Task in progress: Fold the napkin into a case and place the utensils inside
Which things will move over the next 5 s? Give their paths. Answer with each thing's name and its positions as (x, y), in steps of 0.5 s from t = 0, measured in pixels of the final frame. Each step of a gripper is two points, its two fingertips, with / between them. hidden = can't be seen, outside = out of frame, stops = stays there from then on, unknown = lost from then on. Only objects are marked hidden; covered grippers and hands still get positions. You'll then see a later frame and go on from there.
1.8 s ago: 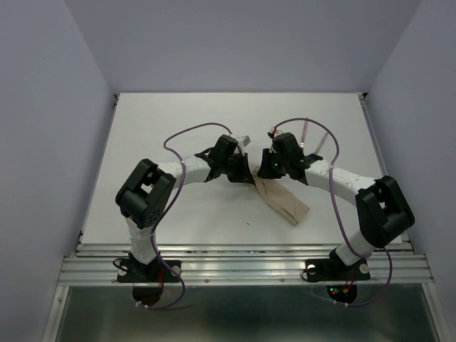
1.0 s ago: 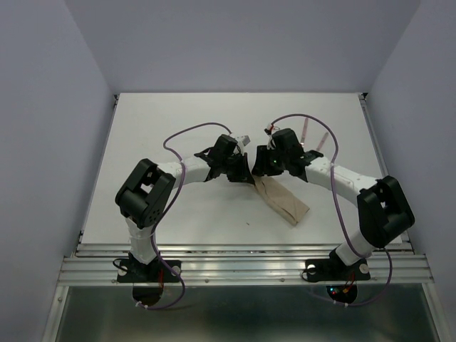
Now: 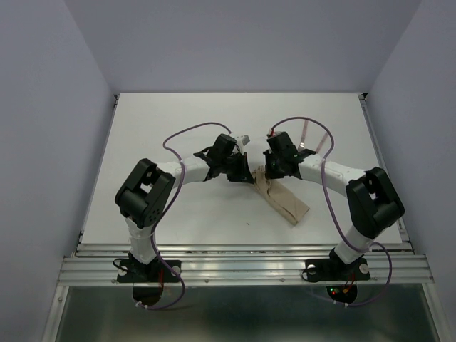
robot's right gripper: (268, 175)/(268, 175) (273, 164)/(273, 164) (265, 167)/(265, 167) (258, 180)/(258, 180) (251, 184)/(251, 184) (245, 182)/(245, 182) (248, 171)/(252, 171) (258, 167)/(265, 167) (265, 171)/(265, 171) (257, 173)/(257, 173) (252, 179)/(252, 179)

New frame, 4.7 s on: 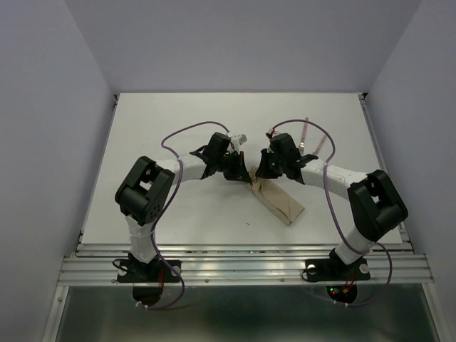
beige cloth napkin: (275, 197) (273, 197) (272, 196) (270, 195) (268, 192) (267, 191) (266, 190) (265, 190) (264, 189) (262, 188) (259, 187)
robot's left gripper: (251, 180)/(251, 180) (250, 180)/(250, 180) (249, 180)/(249, 180) (248, 173)/(248, 173) (247, 170)/(247, 170) (246, 169)/(246, 169) (246, 165)/(246, 165) stops
robot's right gripper: (255, 175)/(255, 175) (250, 179)/(250, 179) (248, 182)/(248, 182) (246, 178)/(246, 178) (247, 172)/(251, 172) (256, 160)/(258, 161) (253, 163)/(256, 164) (249, 157)/(253, 158) (250, 159)/(250, 159) (245, 163)/(245, 163) (240, 168)/(240, 168)

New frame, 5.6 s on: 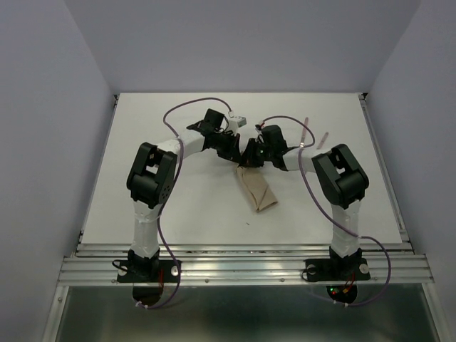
robot's right gripper: (235, 163)/(236, 164) (240, 165)/(242, 166) (243, 164)/(247, 165) (244, 158)/(244, 158) (244, 164)/(244, 164) (239, 165)/(239, 165) (239, 164)/(239, 164) (244, 159)/(244, 159) (241, 165)/(241, 165) (240, 165)/(240, 165) (256, 166)/(259, 167)

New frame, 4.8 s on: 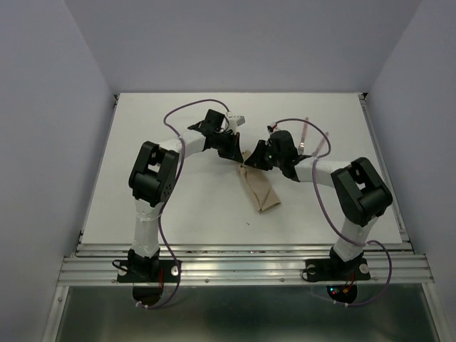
robot's right gripper: (244, 163)/(246, 164) (266, 188)/(275, 191) (257, 207)/(268, 210) (261, 206)/(264, 207) (266, 204)/(266, 204) (269, 203)/(269, 203) (268, 206)/(272, 207) (260, 169)/(260, 169) (247, 164)/(247, 164) (240, 166)/(240, 166) (244, 155)/(244, 155)

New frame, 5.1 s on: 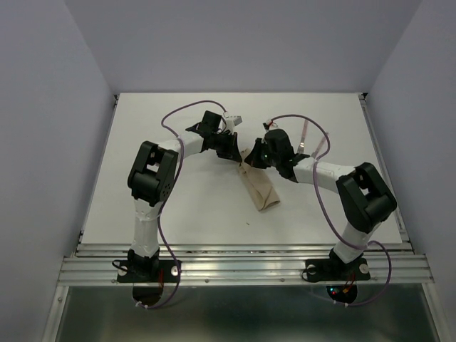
robot's left gripper: (242, 161)/(242, 161) (242, 161)/(242, 161) (242, 160)/(242, 160) (242, 161)/(242, 161) (241, 160)/(241, 160) (240, 159)/(241, 159) (238, 151)/(242, 152) (235, 153)/(235, 153) (236, 161)/(236, 161) (236, 158)/(236, 158) (224, 150)/(224, 150)
robot's right gripper: (245, 159)/(245, 159) (243, 166)/(243, 166) (242, 162)/(242, 162) (245, 156)/(245, 156) (241, 162)/(241, 162) (241, 162)/(241, 162) (242, 162)/(242, 162) (243, 159)/(243, 159) (240, 157)/(240, 157) (242, 157)/(242, 157) (248, 163)/(255, 162)

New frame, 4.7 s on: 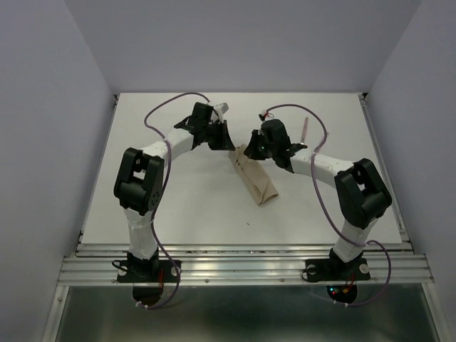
beige cloth napkin: (254, 175) (253, 175) (253, 174) (253, 173) (232, 179) (212, 184) (212, 189) (214, 191) (218, 190) (222, 187) (223, 184)
robot's left gripper: (235, 149)/(235, 149) (214, 155)/(214, 155) (210, 160)/(210, 160) (209, 162)/(209, 162) (188, 156)/(188, 156) (170, 153)/(170, 153) (170, 155)/(170, 155) (175, 157)/(175, 157) (194, 171)/(194, 171) (210, 162)/(210, 162) (214, 158)/(214, 158)
robot's right gripper: (245, 152)/(245, 152) (244, 176)/(256, 172) (246, 186)/(258, 180) (252, 182)/(252, 182) (232, 187)/(232, 187) (211, 191)/(211, 191) (212, 192)/(212, 192) (221, 193)/(221, 193) (224, 193)/(224, 193) (231, 185)/(241, 187) (238, 192)/(240, 192)

